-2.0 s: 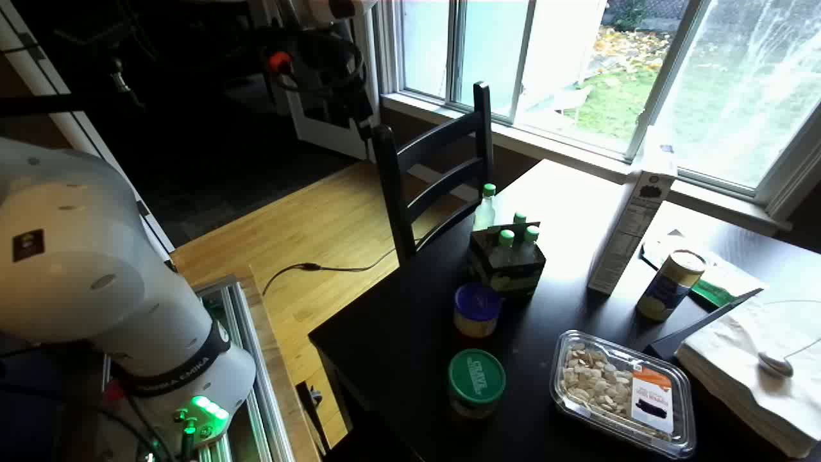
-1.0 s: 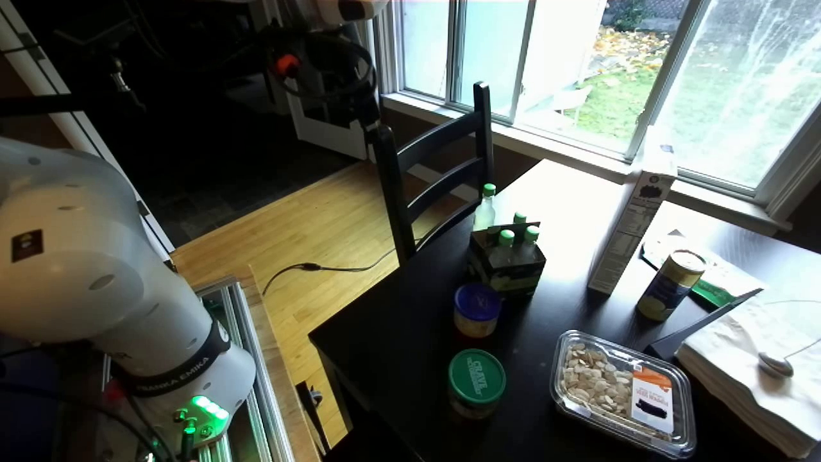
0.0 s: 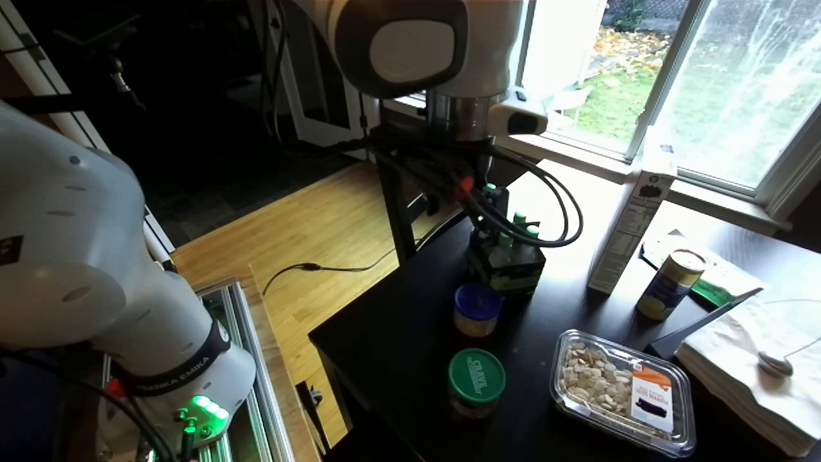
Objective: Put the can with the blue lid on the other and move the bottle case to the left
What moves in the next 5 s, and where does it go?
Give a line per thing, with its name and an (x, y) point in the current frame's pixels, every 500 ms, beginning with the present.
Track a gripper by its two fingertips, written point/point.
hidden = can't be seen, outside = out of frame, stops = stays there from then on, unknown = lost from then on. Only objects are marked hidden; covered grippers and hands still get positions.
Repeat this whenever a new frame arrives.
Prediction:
dark bottle case with green-capped bottles: (507, 261) (507, 261) (507, 261) (507, 261) (507, 261) (508, 261) (509, 260) (509, 259) (514, 257) (525, 253) (536, 249)
gripper: (476, 244)/(435, 215) (499, 256)/(460, 228) (492, 263)/(459, 233) (492, 283)/(458, 256) (506, 293)/(470, 270) (509, 294)/(476, 272) (505, 294)/(472, 270) (506, 294)/(473, 271) (507, 290)/(482, 273) (513, 283)/(496, 272) (530, 271)/(509, 259)

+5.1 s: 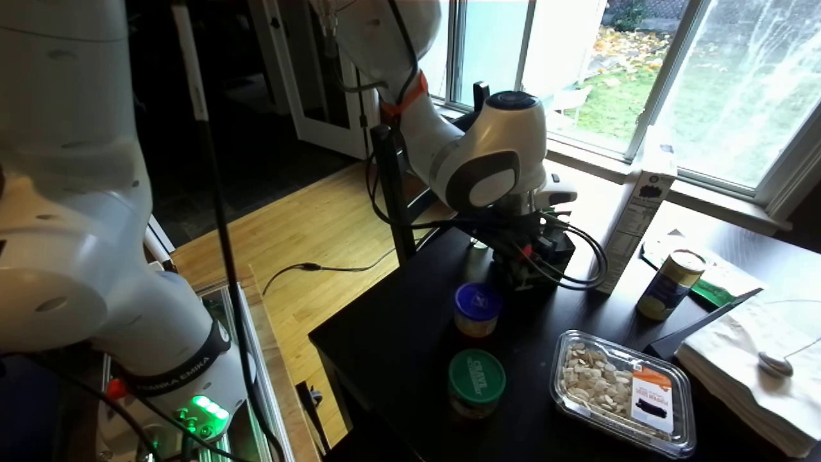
gripper: (531, 269)/(510, 258) (538, 261)/(525, 254) (543, 264)/(522, 252) (523, 273)/(491, 249) (512, 296)/(481, 267) (505, 297)/(474, 269) (510, 306)/(478, 279) (503, 307)/(472, 280) (500, 314)/(467, 288) (492, 321)/(460, 294) (482, 326)/(450, 297)

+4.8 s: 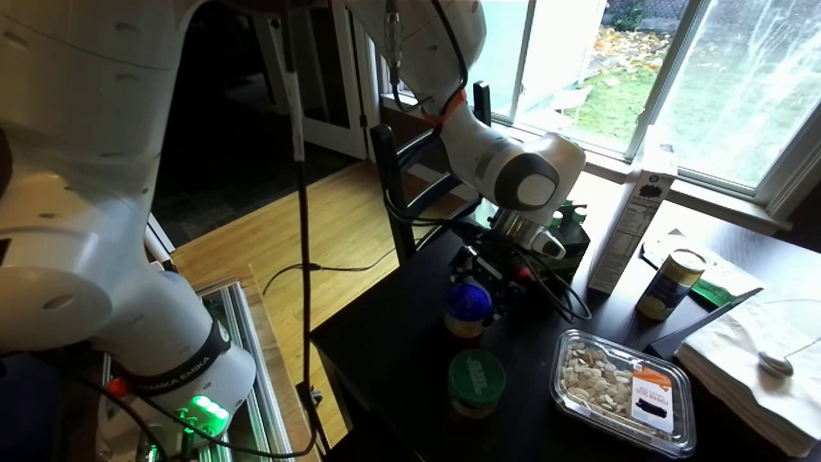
can with blue lid: (467, 309) (459, 309) (456, 307) (456, 303) (458, 322) (463, 355) (468, 378) (472, 380) (477, 374) (481, 367) (482, 363)
gripper: (486, 325)/(454, 296) (475, 326)/(444, 298) (471, 324)/(442, 296) (468, 319)/(440, 288) (480, 340)/(452, 304) (474, 381)/(450, 337) (485, 408)/(463, 358) (487, 408)/(464, 359) (493, 407)/(471, 356) (497, 392)/(476, 342) (496, 390)/(474, 340)

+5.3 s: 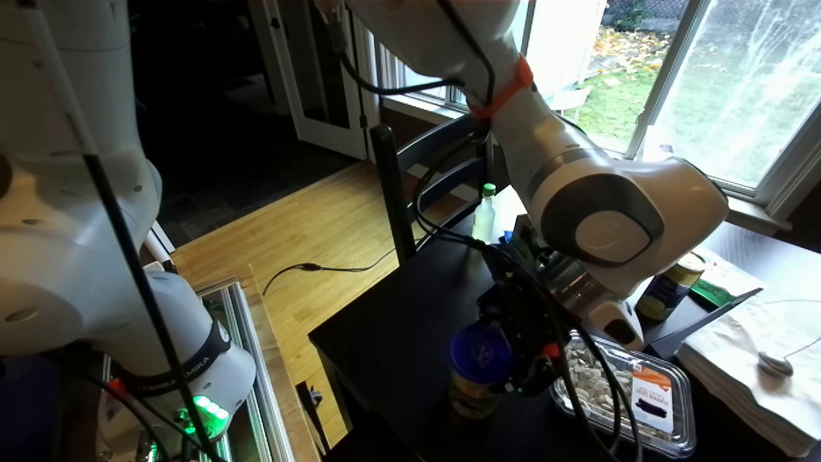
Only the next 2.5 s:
gripper: (494, 390)/(473, 340) (493, 392)/(472, 341) (495, 393)/(473, 340) (512, 390)/(489, 338) (552, 357)/(515, 317) (549, 273)/(509, 248)

